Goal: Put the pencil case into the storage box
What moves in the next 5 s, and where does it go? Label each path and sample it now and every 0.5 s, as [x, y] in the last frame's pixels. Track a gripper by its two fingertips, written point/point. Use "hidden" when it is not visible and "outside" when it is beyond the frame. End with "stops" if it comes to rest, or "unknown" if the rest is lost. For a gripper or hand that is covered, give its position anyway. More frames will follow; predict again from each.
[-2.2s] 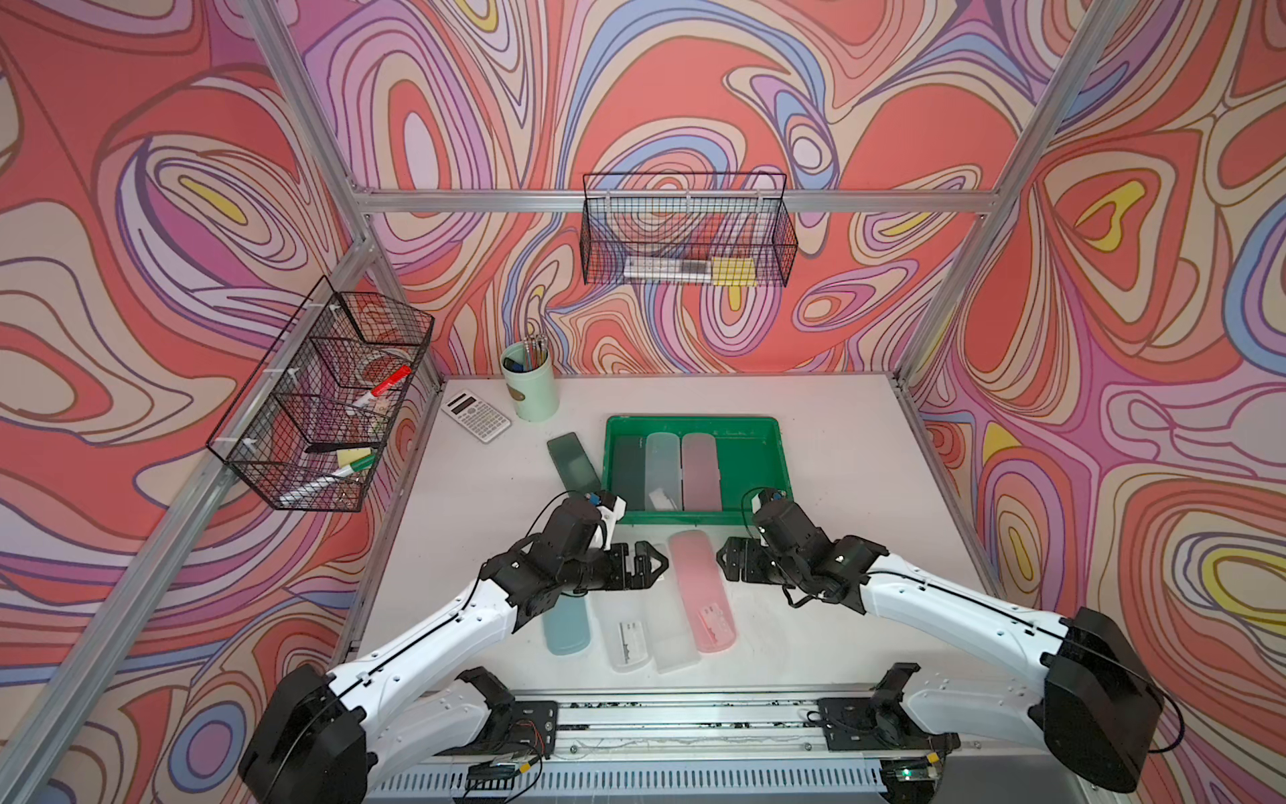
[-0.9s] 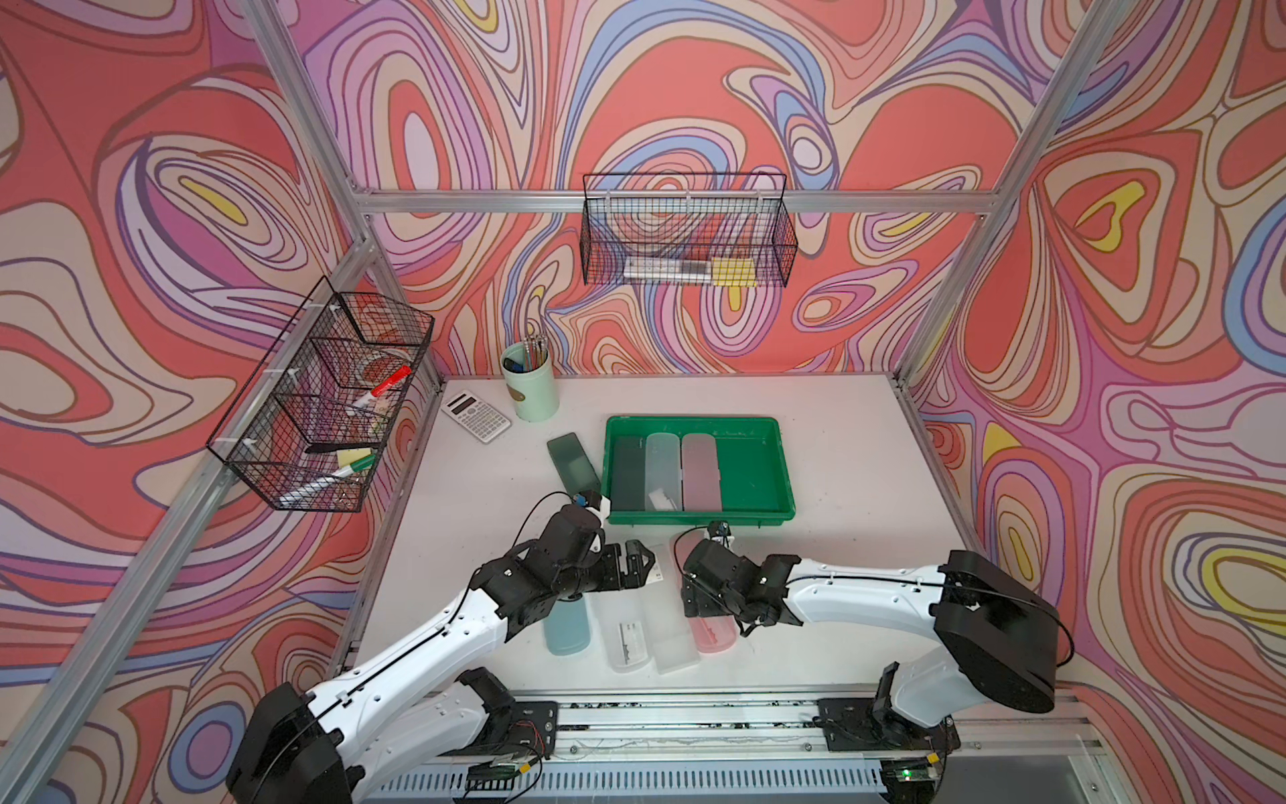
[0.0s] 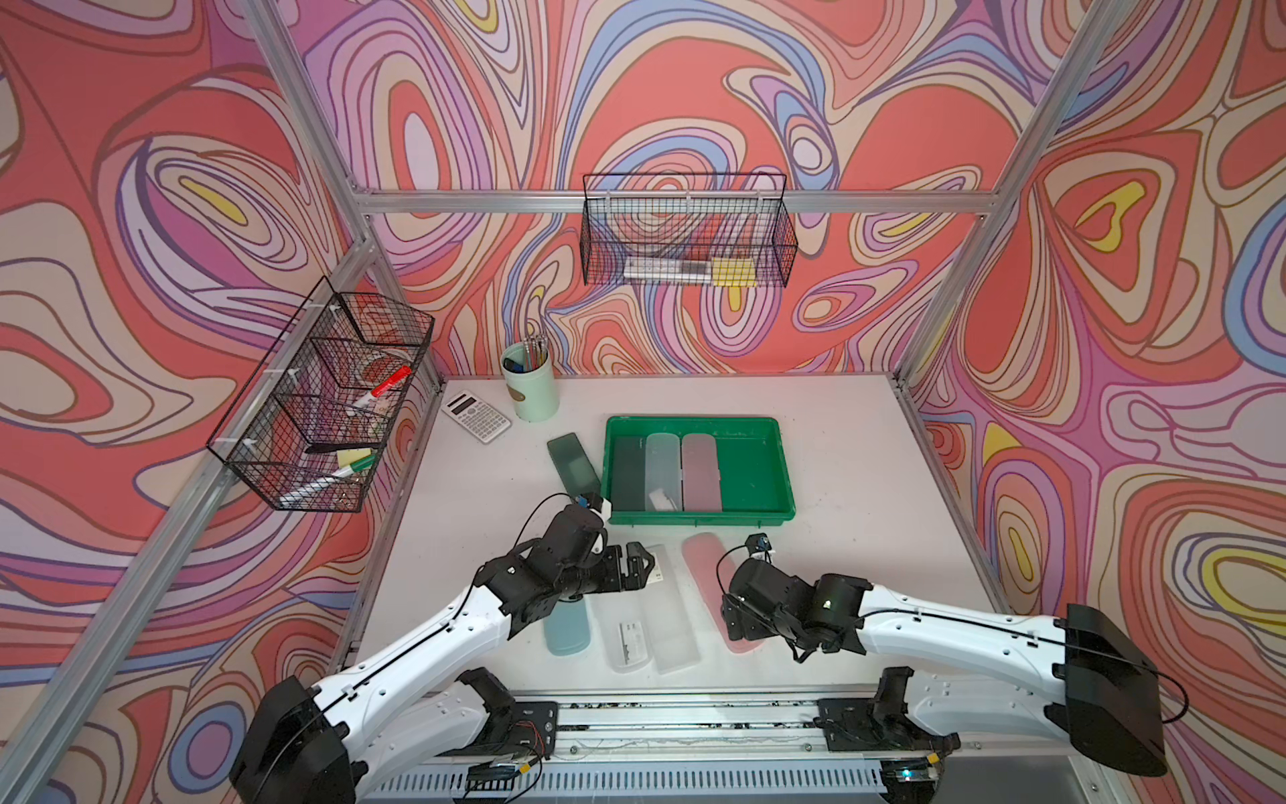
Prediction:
pink pencil case: [721, 591] [719, 591] [718, 591] [722, 592] [723, 590] [720, 583] [728, 535] [737, 484] [742, 470] stops
robot's left gripper: [611, 565]/[654, 559] [597, 564]/[642, 560] [587, 567]/[633, 562] [583, 562]/[630, 558] [575, 560]/[623, 556] [565, 547]/[615, 543] [586, 476]/[639, 477] [640, 466]/[681, 459] stops
robot's right gripper: [725, 612]/[771, 600] [716, 630]/[762, 614] [711, 631]/[753, 618] [720, 633]/[759, 621] [724, 641]/[763, 626] [718, 638]/[758, 620] [701, 565]/[745, 557] [728, 504]/[767, 504] [728, 486]/[764, 485] [730, 493]/[766, 494] [728, 495]/[765, 496]

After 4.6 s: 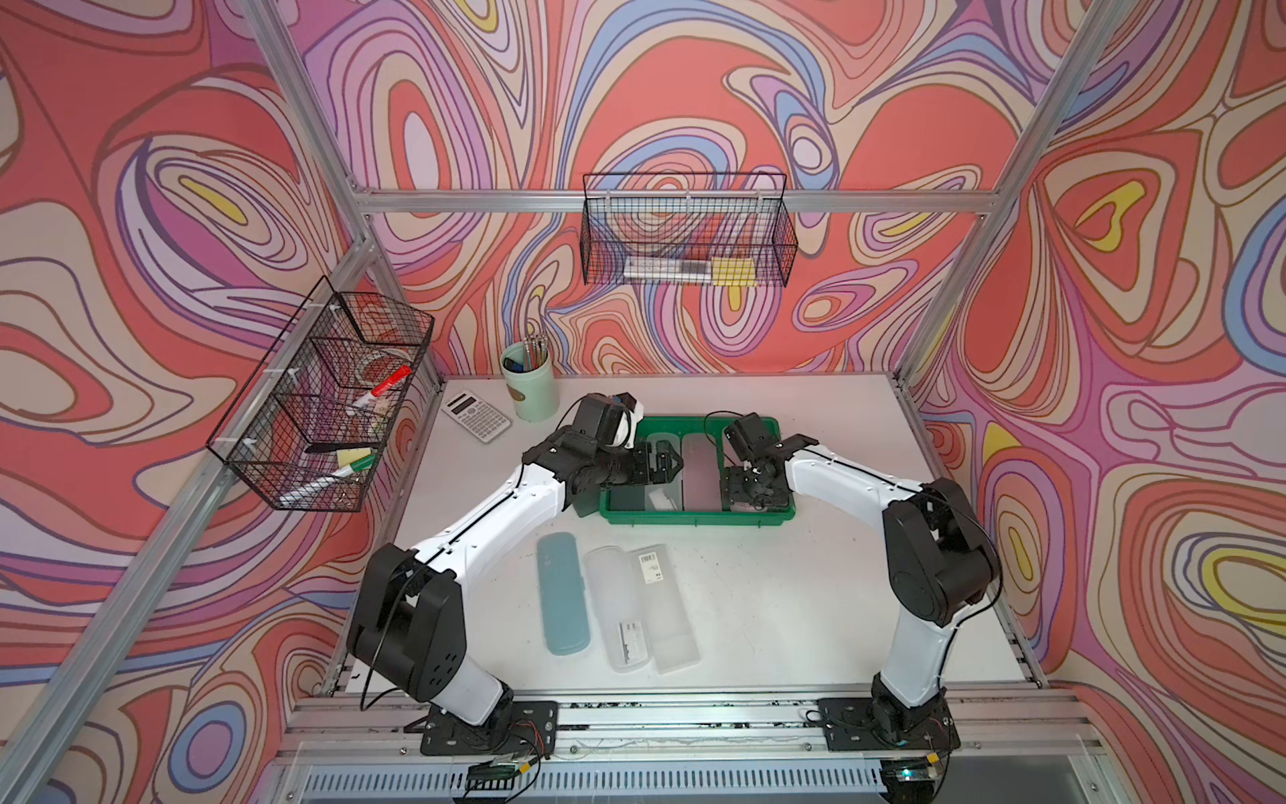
clear rectangular pencil case: [665, 605] [665, 605] [665, 605] [665, 605] [665, 605] [665, 605] [664, 607] [668, 610] [685, 607] [709, 601] [709, 601]
robot's left gripper: [641, 466]/[682, 460] [639, 470]/[680, 464] [631, 466]/[672, 460] [598, 502]/[642, 497] [576, 543]/[621, 535] [565, 578]/[609, 564] [561, 574]/[605, 557] stops
robot's right gripper: [729, 494]/[765, 495] [727, 494]/[766, 495] [724, 486]/[763, 487] [711, 471]/[746, 477] [672, 506]/[710, 505] [655, 539]/[694, 534] [639, 587]/[678, 576] [633, 613]/[673, 598] [677, 606]/[719, 592] [689, 579]/[736, 570] [703, 616]/[753, 612]

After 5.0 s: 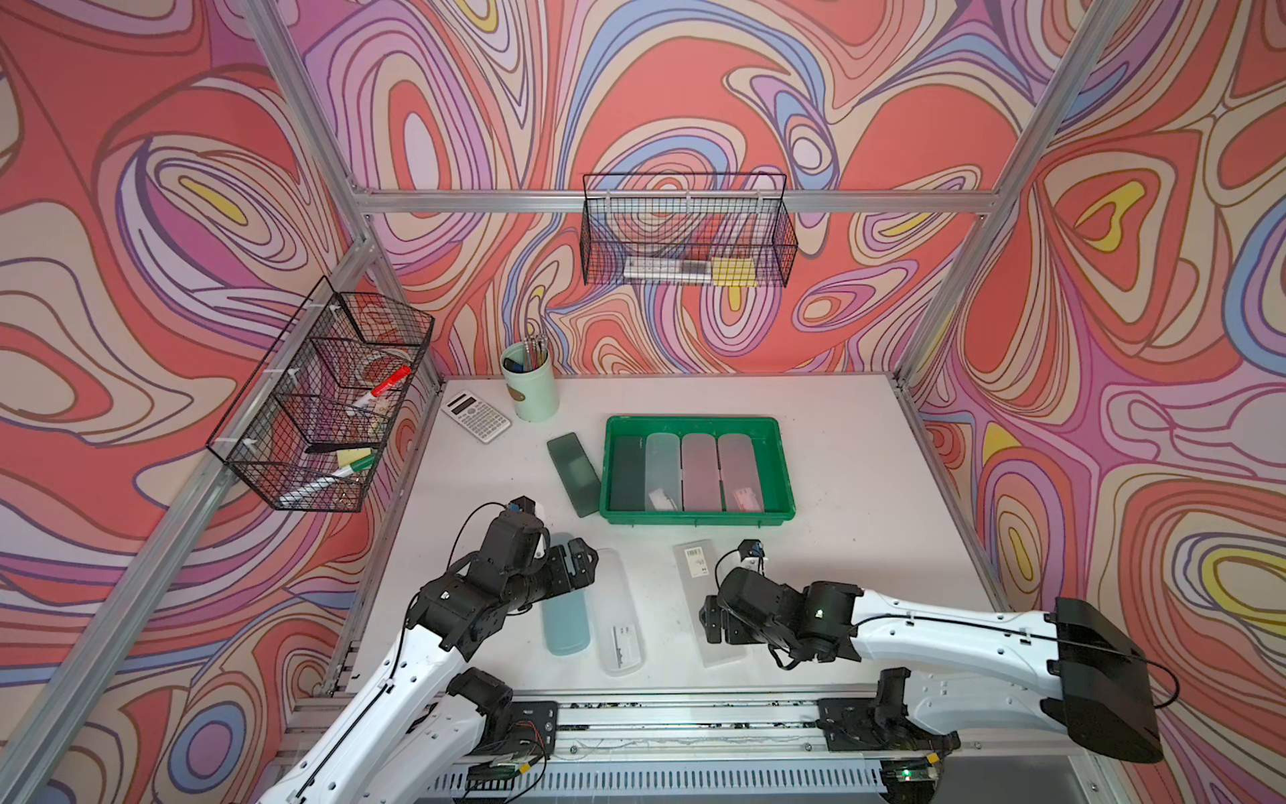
clear rectangular pencil case: [709, 601] [705, 601] [707, 601] [707, 601] [703, 588] [698, 539] [724, 474] [738, 465] stops
robot's left gripper: [552, 571]/[597, 554] [552, 572]/[597, 555] [553, 572]/[598, 556] [549, 567]/[594, 551] [542, 561]/[588, 544] [554, 516]/[600, 502] [610, 468]/[652, 455] [621, 477]/[661, 464] [622, 480]/[661, 467] [616, 490]/[656, 477] [592, 527]/[633, 513]
robot's right gripper: [703, 616]/[753, 612] [688, 641]/[739, 628] [691, 647]/[738, 634] [705, 643]/[742, 632] [701, 652]/[737, 634] [687, 592]/[726, 579] [717, 496]/[752, 493] [727, 491]/[760, 488] [726, 494]/[760, 493] [723, 490]/[765, 490] [714, 473]/[757, 477]

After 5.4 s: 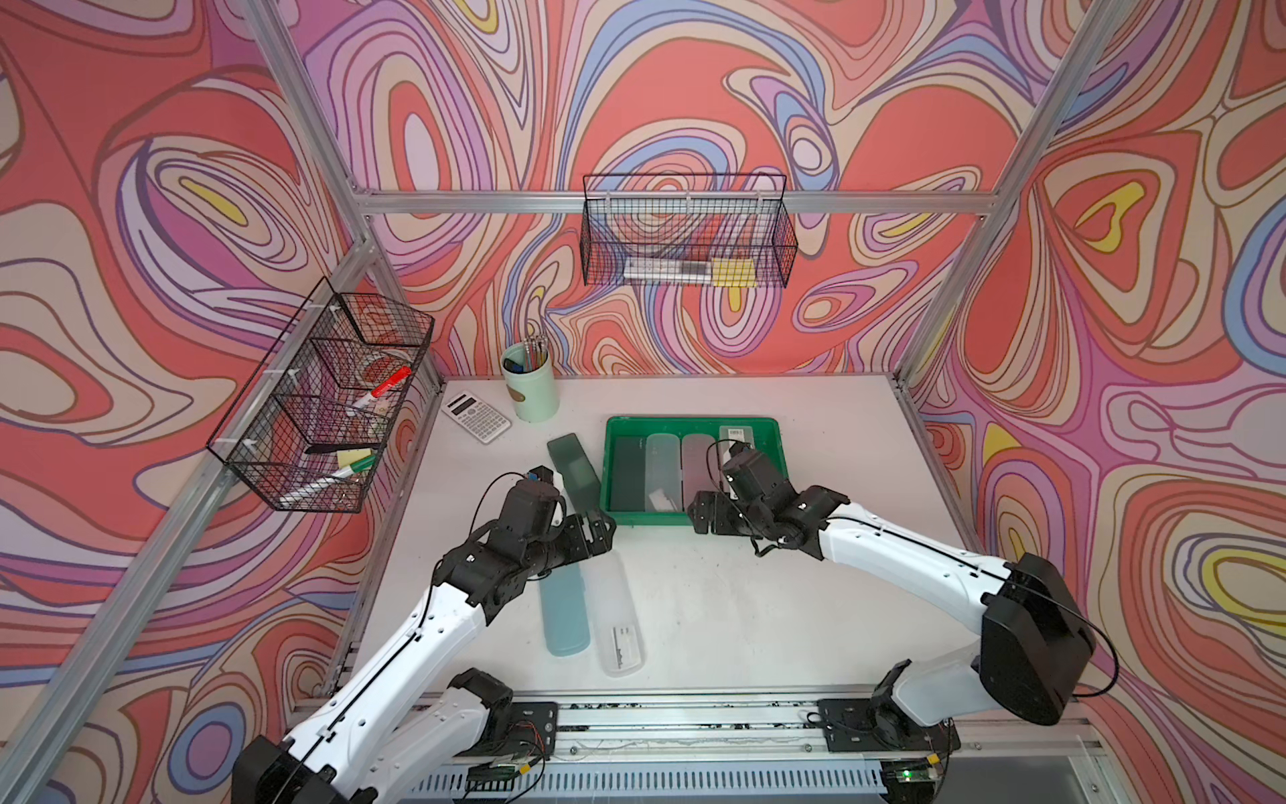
clear rounded pencil case: [613, 609] [613, 609] [613, 609] [613, 609] [614, 609] [626, 606] [635, 603] [636, 602] [643, 599] [649, 586] [662, 551]
robot's left gripper: [571, 537]/[614, 521] [547, 550]/[591, 530] [523, 548]/[566, 522] [524, 556]/[566, 529] [529, 557]/[570, 531] [539, 564]/[579, 538] [535, 556]/[575, 530] [534, 559]/[574, 532] [533, 550]/[574, 523] [529, 534]/[570, 506] [535, 518]/[576, 491]
robot's right gripper: [691, 511]/[735, 511] [643, 560]/[690, 551] [601, 622]/[650, 600] [594, 638]/[641, 611] [605, 637]/[651, 611] [634, 641]/[680, 614] [642, 644]/[686, 617] [639, 640]/[680, 614] [643, 637]/[677, 613] [655, 630]/[689, 604] [661, 599]/[697, 574]

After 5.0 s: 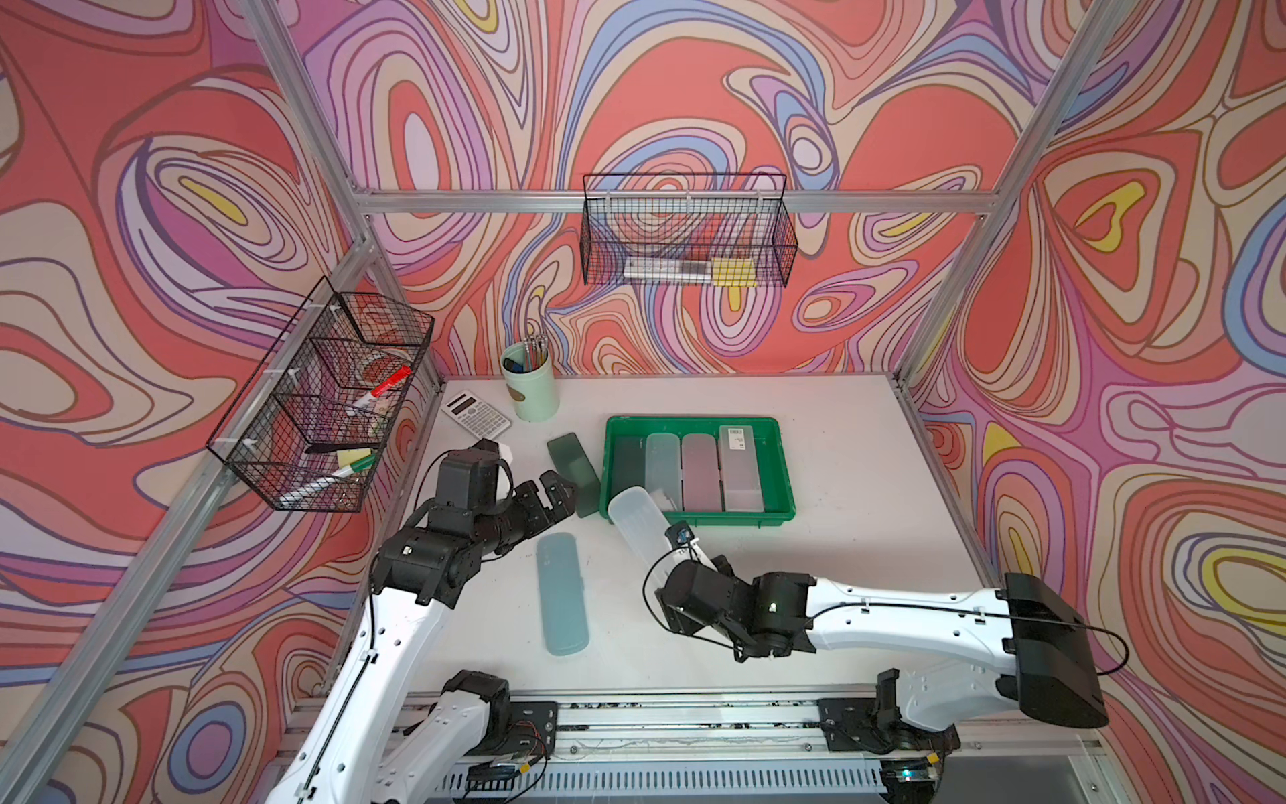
clear rounded pencil case: [663, 549] [679, 491] [694, 464] stops
robot's left gripper: [537, 516]/[578, 489] [589, 469]/[631, 449] [609, 474]/[650, 456] [602, 487]/[644, 469] [601, 492]/[642, 475] [573, 539]/[617, 521] [526, 595]/[574, 570] [517, 630]/[565, 604] [552, 619]/[600, 598] [556, 559]/[602, 536] [503, 544]/[544, 513]
robot's right gripper: [660, 592]/[697, 569] [667, 496]/[706, 488] [687, 491]/[724, 490] [685, 491]/[721, 492] [682, 491]/[723, 492] [684, 466]/[730, 471] [681, 524]/[728, 523] [677, 563]/[722, 558] [673, 563]/[718, 558] [621, 577]/[668, 564] [573, 592]/[624, 579]

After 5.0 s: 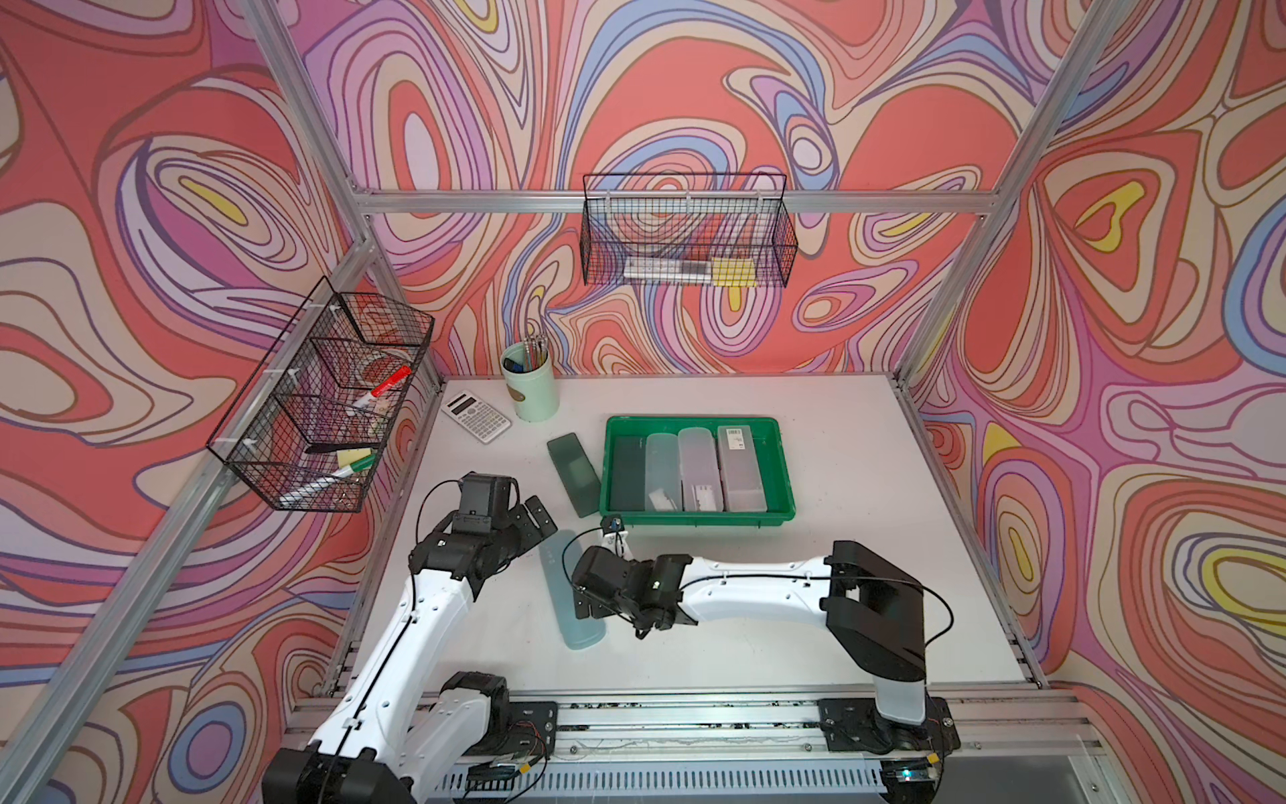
light blue pencil case: [573, 589] [569, 589] [569, 589] [569, 589] [581, 587] [585, 583] [577, 555] [617, 474] [661, 454] [663, 461] [663, 466]
robot's left gripper: [505, 544]/[547, 513] [494, 551]/[533, 516] [496, 552]/[535, 517] [493, 547]/[533, 513] [495, 548]/[535, 513] [491, 542]/[531, 508] [483, 526]/[525, 492] [498, 511]/[538, 478] [556, 476]/[593, 451] [577, 484]/[613, 462] [572, 487]/[609, 466]
robot's right gripper: [577, 590]/[627, 577] [552, 620]/[602, 600] [555, 621]/[603, 601] [559, 618]/[604, 600] [570, 616]/[608, 601] [578, 616]/[616, 597] [569, 588]/[609, 569] [604, 507]/[644, 499] [640, 458]/[676, 459] [646, 469]/[681, 470] [649, 481]/[684, 484]

